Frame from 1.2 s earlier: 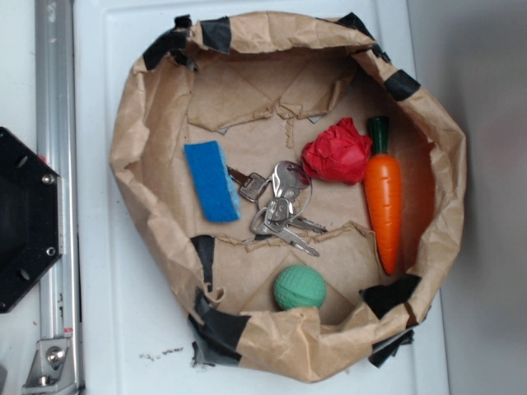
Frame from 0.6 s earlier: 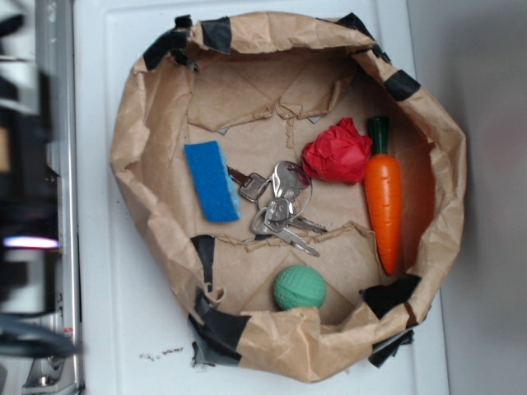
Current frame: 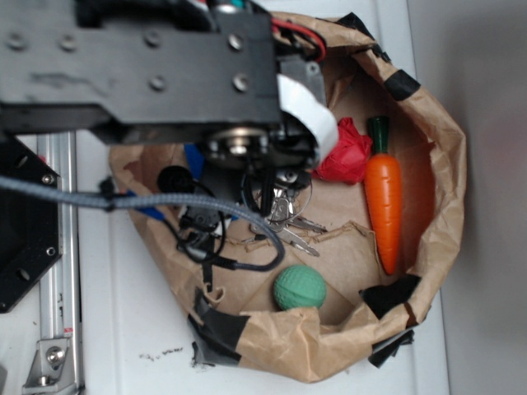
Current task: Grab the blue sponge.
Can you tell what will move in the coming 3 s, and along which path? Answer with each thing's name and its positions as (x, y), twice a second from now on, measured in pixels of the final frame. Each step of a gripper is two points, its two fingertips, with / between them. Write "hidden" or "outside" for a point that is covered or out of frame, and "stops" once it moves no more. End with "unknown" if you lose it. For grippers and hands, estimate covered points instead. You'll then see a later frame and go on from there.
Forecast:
blue sponge: (212, 181) (212, 181) (212, 181) hidden hidden hidden (229, 125)
black robot gripper: (202, 156)/(276, 152) (189, 173)/(256, 167) (183, 181)/(243, 174) (196, 182)/(241, 175) (202, 169)/(235, 163) (191, 143)/(228, 138) (207, 128)/(251, 123)

